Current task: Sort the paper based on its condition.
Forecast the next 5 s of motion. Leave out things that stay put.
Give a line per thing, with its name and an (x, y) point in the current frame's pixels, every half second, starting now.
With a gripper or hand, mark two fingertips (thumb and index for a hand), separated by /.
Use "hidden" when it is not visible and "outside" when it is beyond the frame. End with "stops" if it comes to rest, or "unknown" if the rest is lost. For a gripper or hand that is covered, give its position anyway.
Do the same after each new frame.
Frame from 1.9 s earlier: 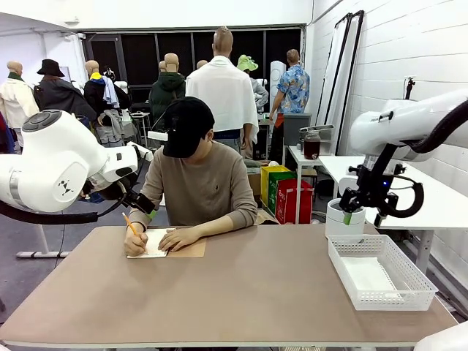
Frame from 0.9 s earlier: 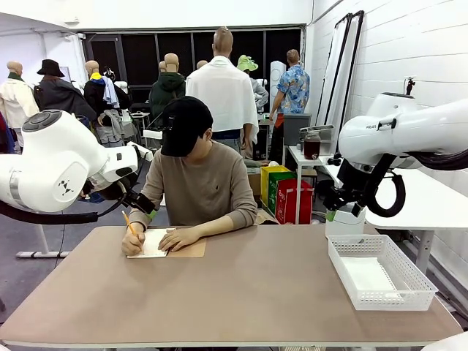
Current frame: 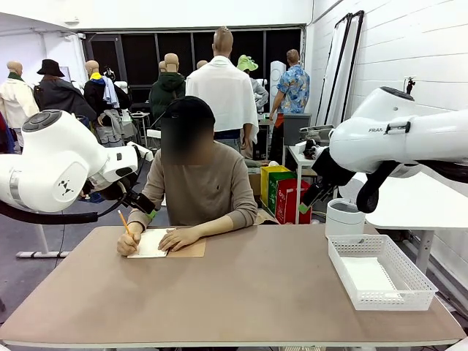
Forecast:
orange pencil: (129, 232) (127, 232) (126, 231) (124, 232) (144, 231) (188, 233) (213, 239) (217, 242) stops
white sheet of paper: (151, 243) (151, 243) (151, 243) (151, 243) (151, 243) (151, 243) (151, 243) (151, 243) (151, 242) (152, 241) (158, 234)
right gripper: (301, 212)/(310, 205) (298, 214)/(306, 205) (293, 207)/(301, 200) stops
hand on the left: (137, 243)/(135, 249) (135, 243)/(133, 249) (134, 243)/(131, 249) (132, 243)/(129, 249) (143, 235)/(140, 241) (155, 237)/(150, 245) (160, 246)/(156, 255) (162, 245)/(161, 253) (164, 241)/(161, 251) (167, 241)/(162, 250) (175, 232)/(171, 241)
hand on the right: (167, 231)/(159, 247) (167, 231)/(159, 247) (167, 231)/(159, 247) (167, 231)/(159, 247) (169, 226)/(164, 239) (192, 226)/(191, 234) (210, 235)/(215, 238) (213, 240)/(220, 241) (207, 230)/(205, 233) (186, 232)/(180, 243) (175, 239)/(171, 252)

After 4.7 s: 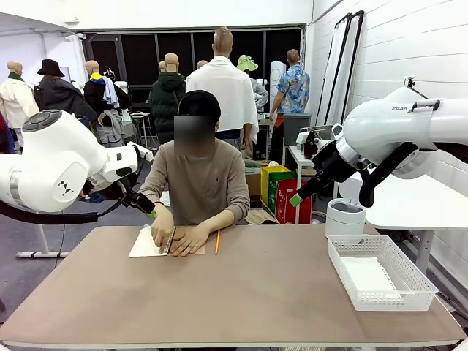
white sheet of paper: (153, 241) (161, 230) (170, 219) (175, 211) (177, 209) (180, 208) (183, 206) (190, 209) (194, 207) (189, 200) (184, 198)
hand on the left: (168, 241)/(162, 250) (179, 227)/(177, 235) (190, 213)/(192, 220) (193, 201)/(198, 207) (183, 199)/(185, 206) (176, 199)/(178, 206) (174, 203)/(180, 210) (181, 205)/(186, 211) (187, 200)/(193, 210) (188, 192)/(195, 205) (187, 196)/(190, 206)
hand on the right: (175, 238)/(170, 252) (175, 239)/(171, 253) (176, 239)/(172, 253) (177, 234)/(173, 249) (183, 211)/(178, 226) (190, 200)/(183, 213) (197, 208)/(188, 214) (203, 207)/(197, 214) (200, 203)/(196, 210) (194, 196)/(186, 204) (193, 189)/(183, 202)

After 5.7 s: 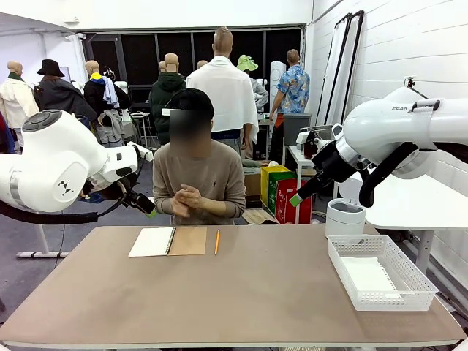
orange pencil: (217, 242) (217, 242) (217, 242) (217, 242) (217, 242) (217, 242) (215, 240) (205, 230) (190, 219) (161, 213) (146, 226)
white sheet of paper: (184, 200) (185, 197) (178, 202) (200, 211) (229, 262) (226, 269) stops
right gripper: (292, 204)/(298, 198) (292, 204)/(298, 198) (292, 204)/(298, 198) (292, 204)/(298, 198) (292, 204)/(298, 198) (292, 204)/(298, 198) (290, 205)/(296, 199) (279, 211)/(286, 205) (268, 219)/(275, 211) (253, 227)/(261, 218) (251, 231)/(258, 222)
hand on the left: (183, 197)/(189, 214) (182, 189)/(192, 203) (172, 197)/(176, 212) (166, 198)/(171, 209) (169, 206)/(173, 212) (170, 207)/(173, 213) (171, 207)/(174, 213) (177, 208)/(179, 216) (178, 209)/(181, 218) (164, 212)/(168, 220) (157, 232)/(158, 239)
hand on the right: (182, 186)/(176, 195) (185, 185)/(178, 188) (184, 189)/(165, 195) (190, 202)/(193, 209) (218, 250)/(230, 255) (218, 225)/(227, 229) (216, 223)/(224, 228) (206, 217)/(210, 224) (195, 210)/(195, 219) (178, 206)/(178, 218) (169, 224)/(164, 236)

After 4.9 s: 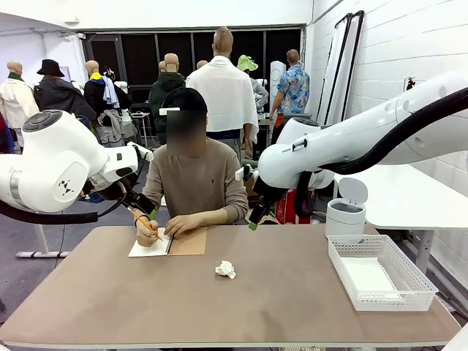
white sheet of paper: (226, 269) (226, 269) (226, 269) (226, 269) (226, 269) (226, 269) (226, 269) (226, 270) (230, 261) (259, 227) (286, 214)
right gripper: (252, 230)/(259, 221) (246, 235)/(253, 226) (233, 248)/(241, 237) (227, 261)/(235, 250) (223, 270)/(231, 259) (221, 276)/(229, 265) (222, 278)/(229, 267) (222, 276)/(227, 270) (227, 266)/(232, 261) (256, 230)/(262, 226) (282, 216)/(288, 213)
hand on the left: (156, 231)/(158, 237) (157, 238)/(158, 245) (157, 238)/(158, 246) (157, 238)/(158, 246) (156, 238)/(156, 246) (155, 239)/(155, 246) (155, 239)/(154, 246) (154, 239)/(153, 246) (153, 239)/(151, 246) (150, 240)/(148, 246) (148, 240)/(146, 247)
hand on the right: (170, 223)/(165, 234) (167, 230)/(160, 243) stops

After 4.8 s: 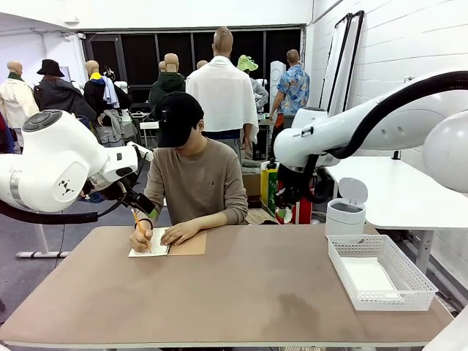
orange pencil: (141, 231) (138, 231) (136, 231) (134, 231) (132, 231) (129, 231) (126, 232) (125, 232) (126, 229) (160, 226) (216, 231)
white sheet of paper: (284, 214) (289, 214) (305, 202) (330, 195) (344, 197) (345, 200) (347, 203) hidden hidden hidden hidden
right gripper: (281, 216)/(287, 213) (284, 216)/(291, 213) (301, 204)/(307, 201) (326, 198)/(333, 195) (339, 200)/(347, 197) (341, 201)/(348, 199) (342, 203)/(350, 201) (337, 203)/(358, 200) stops
hand on the left: (149, 240)/(147, 246) (146, 241)/(145, 247) (145, 241)/(143, 247) (142, 241)/(140, 247) (140, 241)/(138, 247) (137, 241)/(135, 248) (135, 241)/(132, 248) (133, 241)/(130, 248) (130, 237)/(126, 244) (150, 226)/(147, 232) (171, 224)/(167, 231)
hand on the right: (167, 230)/(160, 243) (167, 230)/(160, 243) (167, 230)/(160, 243) (167, 230)/(160, 243) (167, 230)/(160, 243) (167, 230)/(160, 243) (167, 230)/(160, 243) (167, 230)/(160, 243) (166, 227)/(161, 239) (178, 216)/(177, 230) (213, 225)/(216, 232)

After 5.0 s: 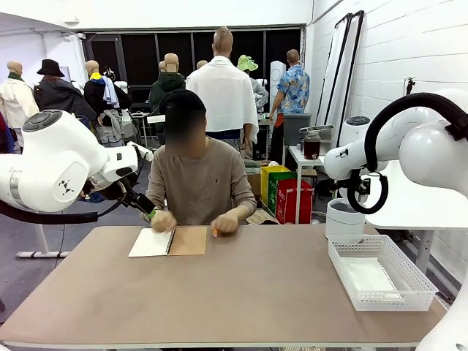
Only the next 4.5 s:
orange pencil: (216, 231) (223, 239) stops
white sheet of paper: (152, 242) (152, 242) (152, 242) (154, 239) (157, 233) (160, 226) (160, 222) (159, 218) (168, 213) (176, 208)
right gripper: (336, 203)/(360, 200) (336, 203)/(360, 200) (312, 197)/(336, 196) (291, 198)/(314, 198) (283, 205)/(305, 203) (282, 204)/(303, 202) (283, 201)/(301, 197) (283, 197)/(298, 192) (281, 195)/(294, 190) (279, 192)/(290, 189)
hand on the left: (171, 224)/(167, 231) (164, 246)/(161, 256) (164, 242)/(160, 252) (168, 240)/(161, 250) (173, 236)/(165, 248) (176, 227)/(170, 239) (174, 226)/(168, 237) (171, 225)/(165, 235) (175, 218)/(172, 227) (178, 210)/(179, 219)
hand on the right: (213, 225)/(216, 232) (219, 238)/(226, 238) (215, 235)/(226, 237) (187, 237)/(189, 247) (176, 239)/(172, 251) (175, 240)/(170, 252) (175, 240)/(170, 252) (175, 240)/(170, 252) (179, 224)/(173, 236) (183, 209)/(176, 220)

